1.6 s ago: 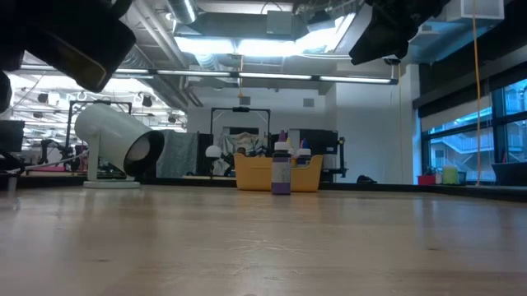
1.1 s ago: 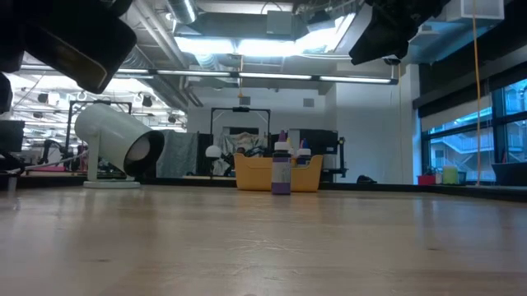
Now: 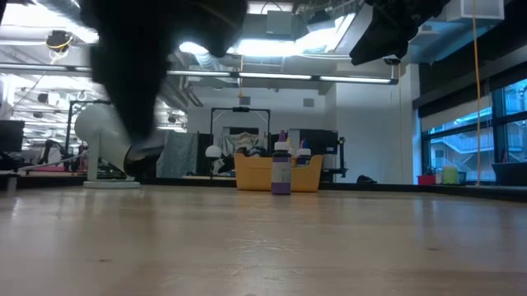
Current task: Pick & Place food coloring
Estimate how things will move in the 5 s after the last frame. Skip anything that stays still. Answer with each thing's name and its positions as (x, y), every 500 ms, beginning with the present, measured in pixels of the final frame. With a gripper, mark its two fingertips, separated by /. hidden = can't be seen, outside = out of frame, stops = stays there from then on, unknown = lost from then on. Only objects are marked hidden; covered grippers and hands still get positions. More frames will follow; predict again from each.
robot's left gripper: (134, 146)/(137, 141) (241, 96)/(246, 93) (262, 114)/(266, 113) (258, 156)/(263, 155) (257, 164)/(262, 162) (257, 164)/(263, 162) (260, 118)/(267, 113) (246, 42)/(252, 33) (222, 57)/(227, 46) (219, 68)/(224, 59) (219, 69)/(224, 59)
robot's right gripper: (351, 58)/(353, 64) (356, 64)/(358, 70) (355, 66)/(358, 71) (357, 74)/(362, 78) (357, 76)/(362, 79) (357, 76)/(362, 79) (356, 74)/(361, 78) (339, 57)/(346, 67) (299, 77)/(305, 91) (281, 120)/(280, 126) (281, 139)/(281, 140)

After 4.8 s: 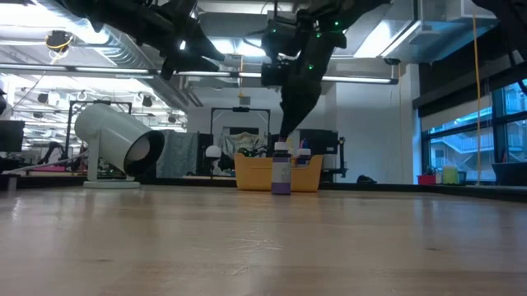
purple food coloring bottle: (281, 165) (281, 165) (281, 165) (280, 149) (286, 127) (291, 134) (294, 148) (299, 156) (301, 163) stops
robot's left gripper: (219, 69)/(224, 59) (219, 69)/(224, 60) (218, 69)/(224, 60) (218, 70)/(224, 60) (217, 72)/(222, 63) (214, 76)/(220, 68) stops
robot's right gripper: (282, 138)/(282, 139) (279, 140)/(278, 141) (280, 149)/(280, 150) (281, 148)/(280, 148) (280, 99)/(281, 101) (295, 118)/(297, 119) (288, 130)/(291, 131) (294, 134)/(296, 133) (295, 151)/(298, 150) (294, 152)/(297, 151) (292, 134)/(297, 133)

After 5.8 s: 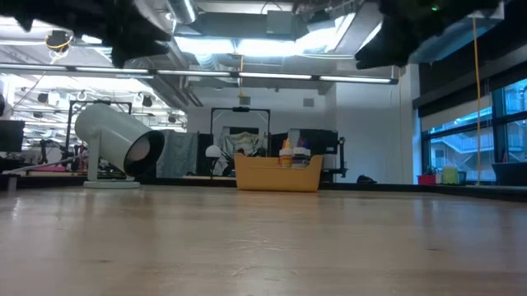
robot's left gripper: (170, 50)/(172, 39) (154, 77)/(156, 68) (141, 59)/(141, 48) (148, 82)/(148, 71) (148, 88)/(149, 79) stops
robot's right gripper: (352, 60)/(354, 68) (380, 65)/(379, 76) (397, 60)/(393, 74) (405, 50)/(399, 65) (402, 51)/(396, 66) (399, 66)/(394, 79) (398, 73)/(394, 85) stops

